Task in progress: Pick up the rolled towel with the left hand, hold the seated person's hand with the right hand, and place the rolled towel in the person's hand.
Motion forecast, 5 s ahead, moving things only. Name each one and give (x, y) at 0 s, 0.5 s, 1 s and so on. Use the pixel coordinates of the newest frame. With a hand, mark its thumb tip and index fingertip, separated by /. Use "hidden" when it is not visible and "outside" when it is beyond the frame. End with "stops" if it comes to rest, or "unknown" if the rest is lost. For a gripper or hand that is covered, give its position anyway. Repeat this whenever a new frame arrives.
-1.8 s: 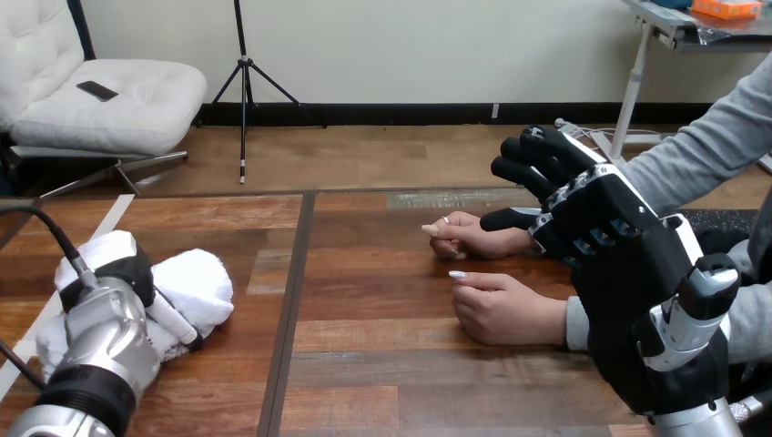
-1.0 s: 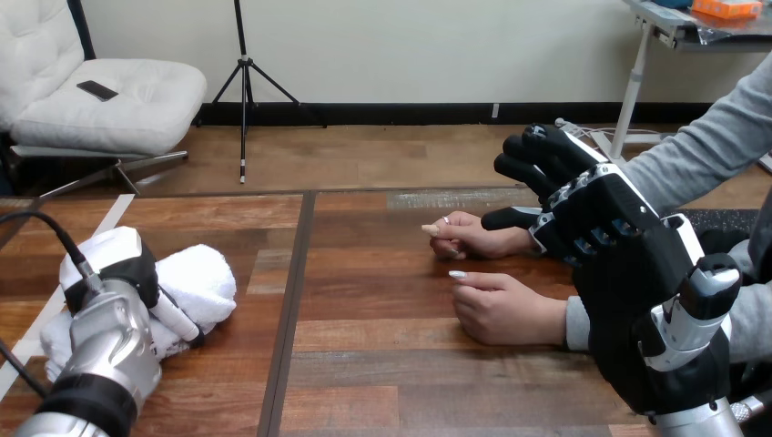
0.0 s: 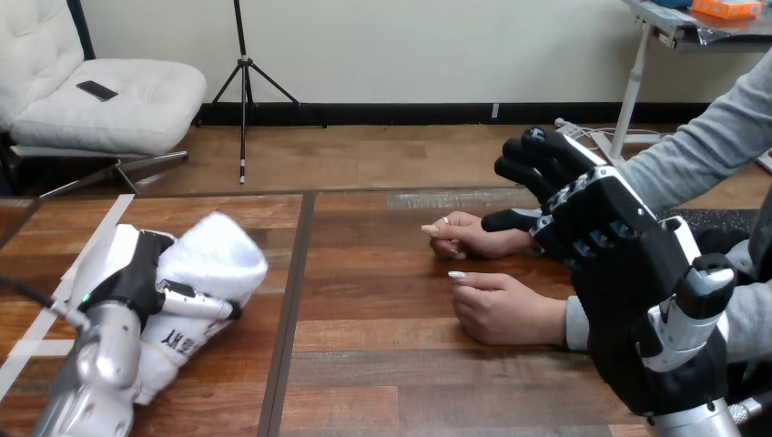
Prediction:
rolled white towel: (188, 305) (198, 306) (213, 297) (235, 274) (251, 259) (259, 260) stops
left robot hand: (238, 313)/(197, 246) (252, 305)/(212, 244) (270, 292)/(228, 230) (293, 271)/(246, 204) (310, 256)/(260, 186) (318, 257)/(265, 187) (324, 258)/(269, 191) stops
right robot hand: (719, 268)/(527, 133) (675, 272)/(517, 160) (618, 275)/(497, 186) (563, 281)/(475, 202) (530, 289)/(464, 215) (515, 292)/(466, 219) (509, 288)/(470, 215) (510, 281)/(477, 204) (509, 280)/(484, 196) (506, 289)/(491, 203) (509, 297)/(498, 210)

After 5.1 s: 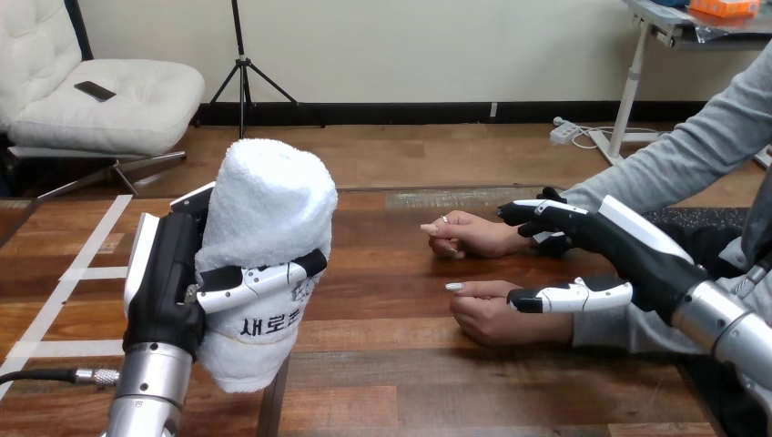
right robot hand: (510, 298)/(499, 211) (514, 296)/(505, 214) (517, 311)/(509, 229) (520, 326)/(512, 244) (523, 336)/(515, 255) (528, 350)/(516, 267) (536, 358)/(521, 275) (545, 353)/(530, 269) (548, 350)/(532, 265) (552, 349)/(535, 265) (559, 346)/(541, 264)

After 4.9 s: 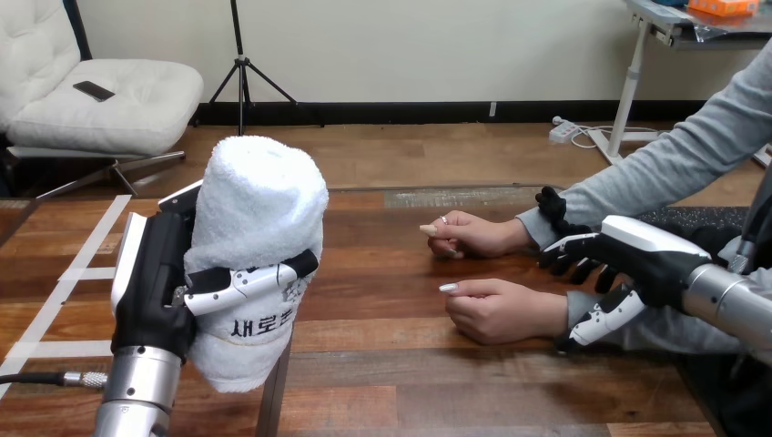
rolled white towel: (253, 262) (252, 263) (249, 266) (246, 268) (246, 268) (246, 268) (246, 268) (246, 270) (246, 276) (247, 280) (249, 282)
left robot hand: (315, 258)/(257, 188) (314, 258)/(256, 188) (310, 261)/(252, 191) (308, 262)/(250, 193) (308, 262)/(250, 193) (308, 262)/(250, 193) (308, 262)/(250, 193) (306, 264)/(250, 196) (306, 269)/(249, 200) (307, 273)/(249, 205) (310, 275)/(251, 208)
right robot hand: (557, 345)/(539, 263) (564, 349)/(548, 268) (567, 365)/(551, 287) (569, 367)/(552, 290) (570, 371)/(554, 294) (574, 375)/(558, 296) (574, 377)/(561, 296) (566, 367)/(552, 290) (558, 356)/(550, 285) (549, 342)/(547, 281) (541, 329)/(546, 277)
person's left hand: (442, 289)/(454, 307) (442, 290)/(454, 307) (442, 290)/(454, 307) (440, 290)/(453, 307) (439, 290)/(452, 308) (437, 292)/(451, 309) (437, 292)/(450, 309) (429, 296)/(445, 311) (423, 293)/(439, 308) (419, 288)/(435, 303) (419, 278)/(434, 295)

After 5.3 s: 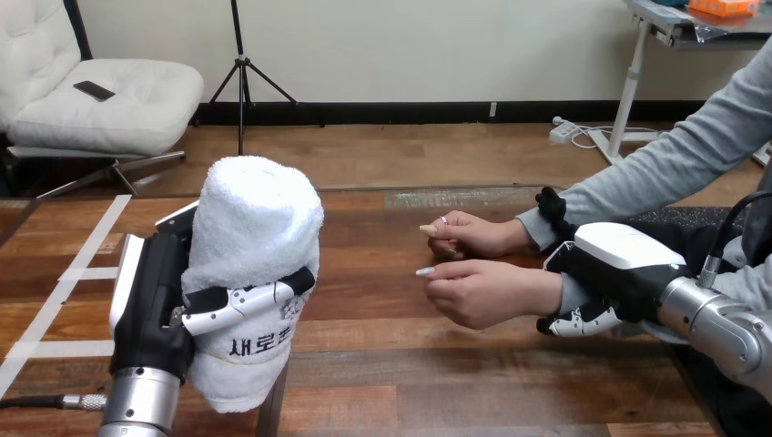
rolled white towel: (251, 282) (252, 282) (252, 282) (252, 282) (251, 278) (249, 266) (256, 253) (263, 236) (270, 214) (273, 201) (274, 198)
left robot hand: (312, 275)/(253, 208) (313, 275)/(254, 208) (314, 275)/(255, 208) (313, 275)/(255, 207) (311, 272)/(254, 204) (307, 259)/(253, 193) (312, 246)/(261, 182) (318, 231)/(269, 167) (324, 211)/(274, 143) (329, 200)/(277, 131) (330, 198)/(277, 128)
right robot hand: (539, 326)/(546, 276) (538, 320)/(544, 271) (538, 317)/(544, 269) (538, 314)/(545, 267) (536, 314)/(545, 265) (534, 312)/(545, 264) (533, 310)/(545, 263) (531, 308)/(545, 261) (527, 304)/(544, 255) (527, 298)/(546, 249) (527, 298)/(546, 247)
person's left hand: (419, 273)/(433, 290) (419, 264)/(433, 282) (420, 259)/(433, 277) (421, 254)/(434, 272) (421, 250)/(434, 270) (422, 247)/(435, 266) (422, 244)/(435, 264) (422, 241)/(435, 261) (420, 237)/(433, 256) (420, 227)/(432, 246) (420, 225)/(432, 244)

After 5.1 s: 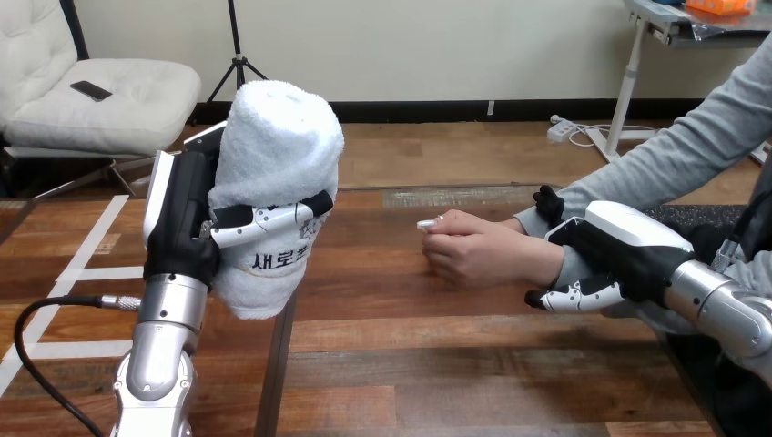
right robot hand: (527, 298)/(546, 247) (527, 306)/(546, 250) (528, 314)/(545, 252) (527, 317)/(543, 252) (526, 319)/(542, 251) (526, 322)/(541, 250) (525, 324)/(538, 249) (526, 325)/(537, 247) (528, 328)/(537, 247) stops
person's left hand: (420, 225)/(432, 244) (422, 223)/(434, 244) (422, 230)/(433, 249) (420, 235)/(431, 252) (417, 235)/(428, 252) (416, 237)/(427, 254) (415, 237)/(427, 254) (415, 234)/(426, 252) (415, 244)/(426, 259) (415, 257)/(426, 269) (417, 255)/(427, 268)

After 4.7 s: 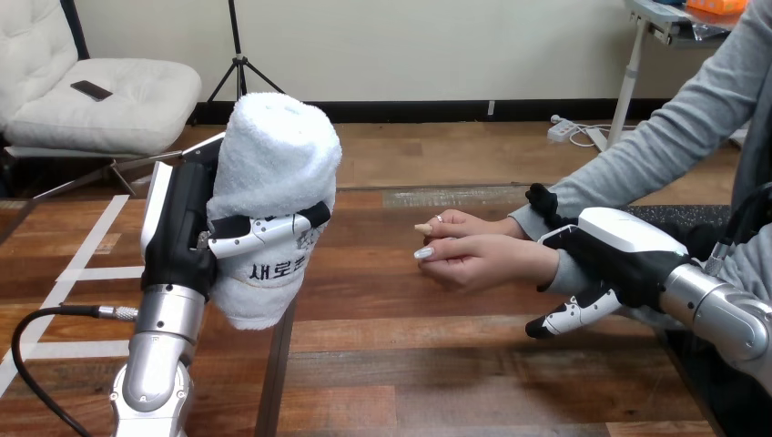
right robot hand: (527, 330)/(536, 249) (531, 332)/(537, 250) (534, 328)/(538, 251) (534, 320)/(538, 251) (534, 316)/(538, 251) (534, 313)/(538, 250) (535, 314)/(538, 250) (536, 312)/(538, 250) (536, 309)/(538, 249) stops
person's left hand: (416, 255)/(427, 268) (417, 255)/(427, 268) (416, 252)/(425, 267) (417, 246)/(425, 264) (418, 240)/(424, 259) (418, 234)/(423, 254) (417, 238)/(423, 256) stops

